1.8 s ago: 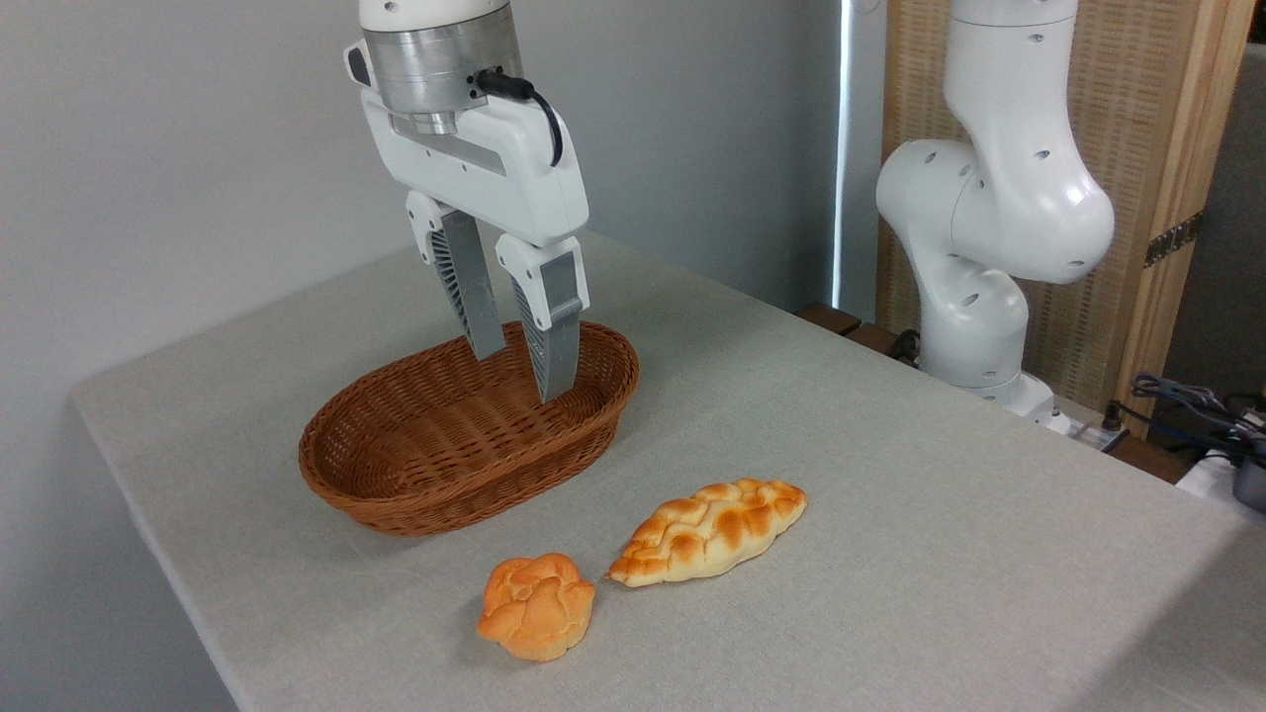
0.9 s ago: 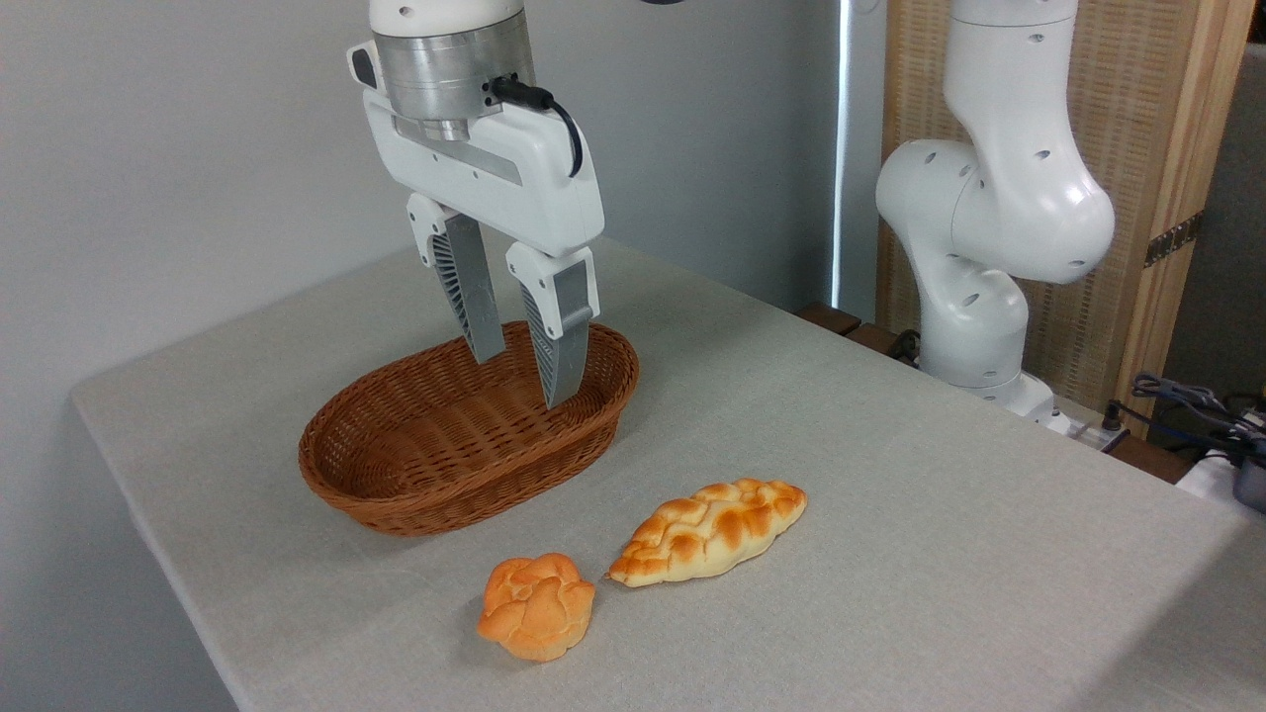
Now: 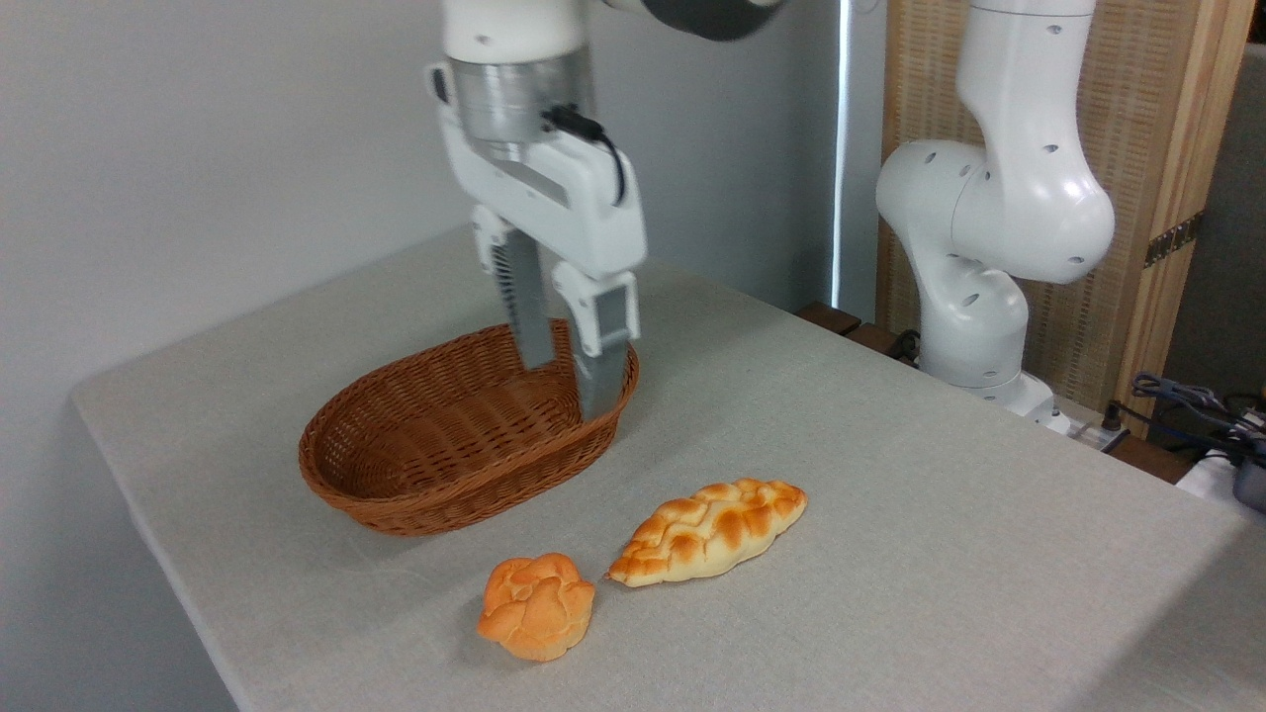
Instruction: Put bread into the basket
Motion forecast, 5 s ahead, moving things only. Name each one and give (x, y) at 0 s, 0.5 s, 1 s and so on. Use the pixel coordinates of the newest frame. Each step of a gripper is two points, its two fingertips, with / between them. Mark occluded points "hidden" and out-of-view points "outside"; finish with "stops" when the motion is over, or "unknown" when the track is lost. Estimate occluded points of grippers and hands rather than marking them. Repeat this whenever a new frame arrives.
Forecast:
white gripper with gray fingers: (540, 364)/(594, 413) (659, 429)/(726, 487) (683, 467)/(745, 519) (701, 497)/(758, 548) (695, 501)/(750, 553) (701, 503)/(744, 543) (703, 505)/(743, 541) (704, 506)/(738, 538) (704, 506)/(738, 538) (704, 506)/(738, 538) (700, 498)/(733, 529)

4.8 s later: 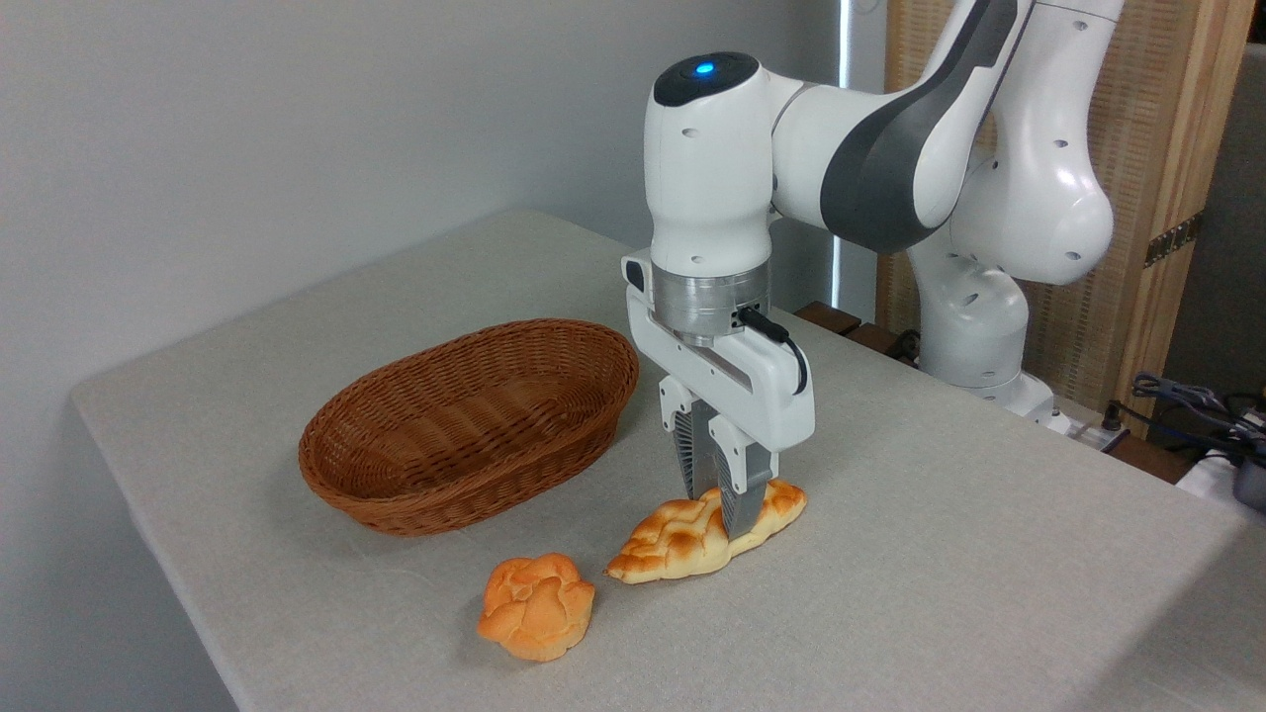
long braided bread loaf: (708, 530) (697, 508) (684, 486) (655, 463) (606, 446) (558, 428) (494, 416) (481, 409) (421, 423) stops
white gripper with gray fingers: (704, 506)/(738, 538) (693, 484)/(726, 515) (680, 462)/(713, 492) (653, 435)/(684, 467) (606, 418)/(636, 449) (559, 401)/(587, 430) (495, 389)/(527, 418) (481, 384)/(508, 413) (423, 398)/(451, 427) stops

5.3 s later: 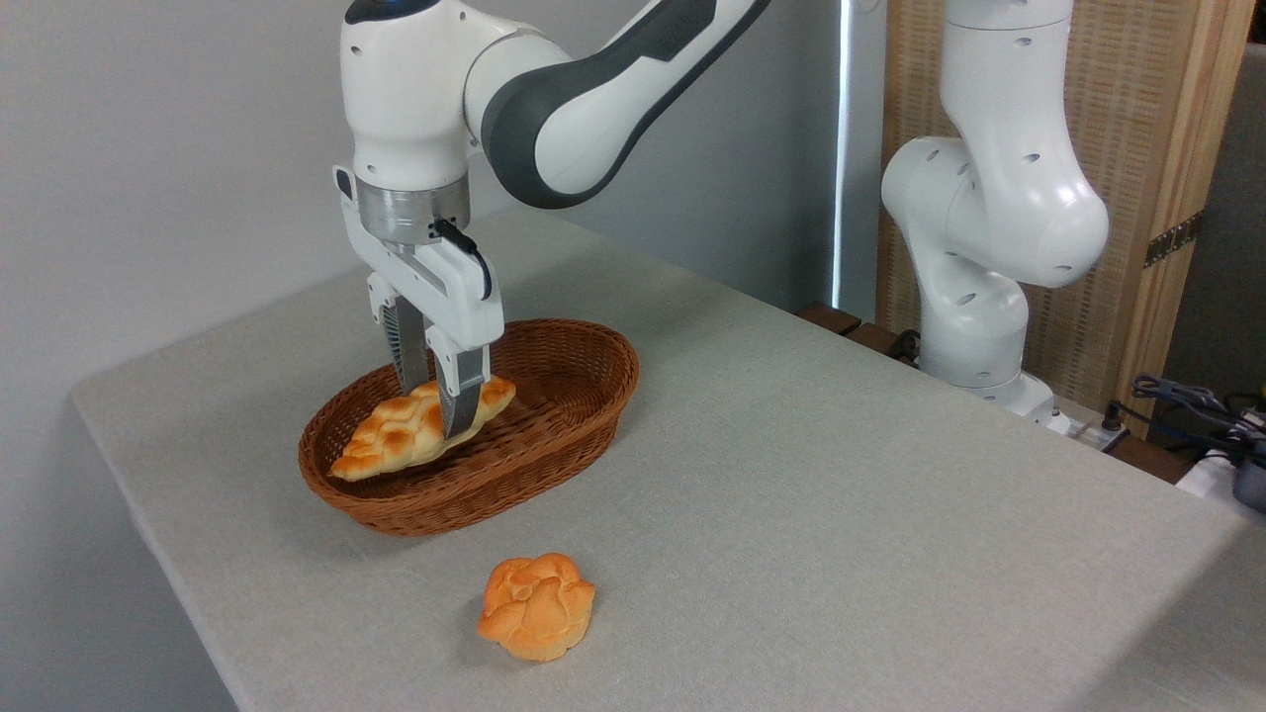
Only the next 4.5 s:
long braided bread loaf: (421, 427) (441, 459) stops
white gripper with gray fingers: (415, 392)/(455, 435) (415, 398)/(461, 443) (413, 382)/(461, 427) (431, 372)/(473, 419) (441, 368)/(481, 415) (451, 364)/(489, 411) (465, 377)/(507, 421) (473, 379)/(520, 424) (476, 375)/(529, 422) (479, 371)/(538, 420)

